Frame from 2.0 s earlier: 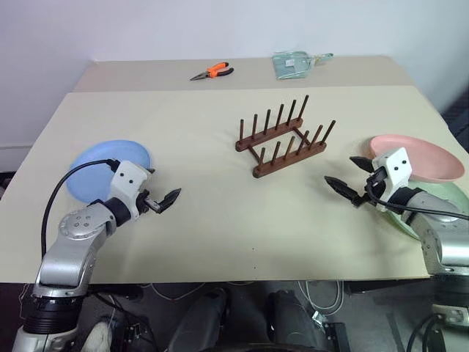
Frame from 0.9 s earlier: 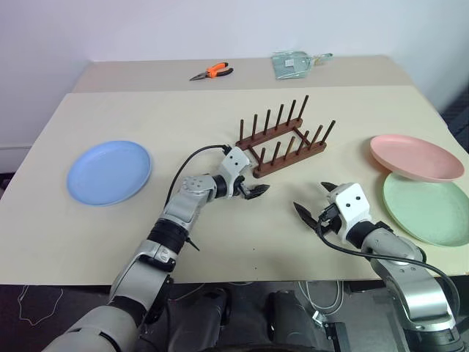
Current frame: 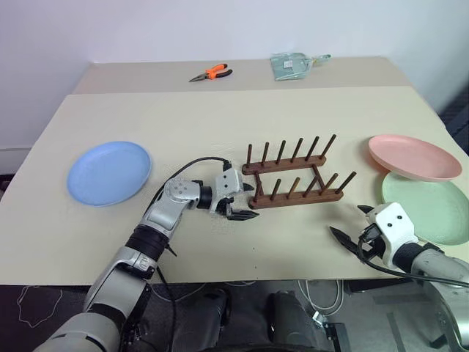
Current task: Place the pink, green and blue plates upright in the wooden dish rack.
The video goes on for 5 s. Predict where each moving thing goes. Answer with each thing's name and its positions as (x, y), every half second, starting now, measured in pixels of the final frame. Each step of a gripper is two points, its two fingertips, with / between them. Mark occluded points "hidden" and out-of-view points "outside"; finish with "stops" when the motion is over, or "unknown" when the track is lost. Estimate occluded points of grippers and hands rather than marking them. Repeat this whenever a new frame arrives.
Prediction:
wooden dish rack: (294, 178) (297, 179) (294, 156) (295, 150) stops
pink plate: (416, 158) (416, 158) (416, 158) (416, 158) (416, 158) (416, 103) (342, 84) (362, 86) (353, 115) (349, 130) (348, 129)
green plate: (430, 206) (430, 206) (430, 206) (430, 206) (430, 206) (429, 205) (435, 210) (435, 210) (436, 211) (436, 198) (430, 131)
left gripper: (254, 188)/(259, 214) (240, 213)/(243, 223) (253, 183)/(259, 191) (252, 178)/(259, 185) (262, 179)/(269, 188) (255, 181)/(262, 190) (257, 179)/(264, 188) (256, 180)/(264, 189) (257, 181)/(264, 190) (258, 184)/(264, 193) (259, 186)/(265, 195)
right gripper: (329, 227)/(357, 206) (331, 217)/(333, 213) (319, 187)/(323, 183) (337, 186)/(342, 183) (399, 174)/(400, 169) (396, 131)/(402, 126) (334, 102)/(343, 101) (354, 96)/(362, 95) (358, 116)/(371, 115) (402, 108)/(429, 104) (411, 66)/(432, 64)

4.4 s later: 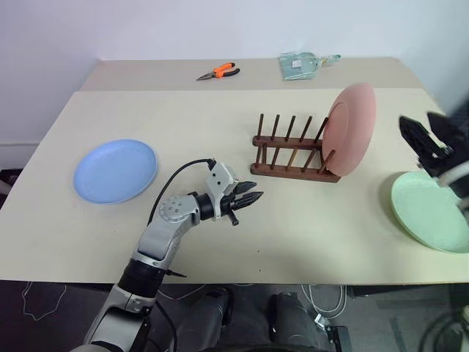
wooden dish rack: (298, 153) (297, 152) (296, 152) (295, 152) (295, 152) (295, 152) (291, 152) (290, 152) (290, 152) (287, 151) (284, 150)
pink plate: (349, 130) (348, 129) (347, 129) (345, 128) (345, 128) (345, 128) (341, 127) (340, 127) (342, 128) (337, 127) (333, 126)
green plate: (437, 212) (431, 144) (425, 76) (350, 38) (316, 94) (307, 121) (303, 125) (302, 125) (304, 126) (300, 125) (297, 124)
blue plate: (113, 172) (113, 172) (113, 172) (113, 172) (113, 172) (113, 172) (108, 175) (106, 175) (140, 129) (193, 100) (211, 99)
left gripper: (257, 183)/(264, 192) (259, 186)/(265, 195) (260, 188)/(266, 197) (263, 190)/(268, 199) (261, 189)/(268, 198) (255, 184)/(264, 196) (109, 137)/(142, 133) (84, 177)/(94, 167) (110, 143)/(106, 134) (154, 96)/(152, 90) (171, 90)/(171, 84)
right gripper: (400, 116)/(428, 112) (410, 74)/(431, 72) (419, 33)/(434, 32) (364, 0)/(374, 0) (319, 64)/(326, 64) (311, 72)/(336, 69) (267, 139)/(289, 101) (245, 161)/(263, 118) (230, 165)/(244, 121) (219, 151)/(224, 126) (220, 148)/(223, 122)

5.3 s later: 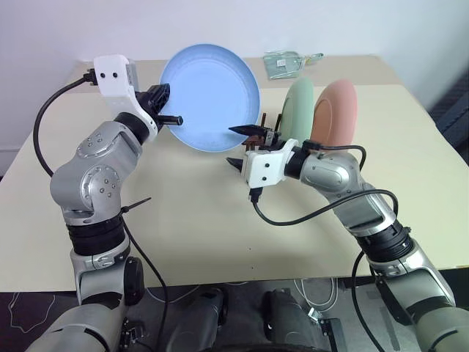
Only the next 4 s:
blue plate: (210, 98) (212, 95) (221, 88) (249, 82) (260, 92) (258, 105) (256, 118) stops
left gripper: (169, 89)/(169, 84) (134, 66)/(151, 58) (115, 72)/(145, 67) (159, 150)/(185, 161) (189, 161)/(211, 176) (192, 163)/(214, 178) (194, 165)/(216, 180) (192, 169)/(212, 184) (185, 177)/(204, 193)
right gripper: (226, 158)/(228, 128) (226, 151)/(225, 133) (227, 139)/(227, 132) (236, 117)/(244, 117) (245, 115)/(254, 114) (241, 121)/(259, 112) (237, 128)/(265, 110) (284, 158)/(312, 135) (340, 190)/(366, 170)

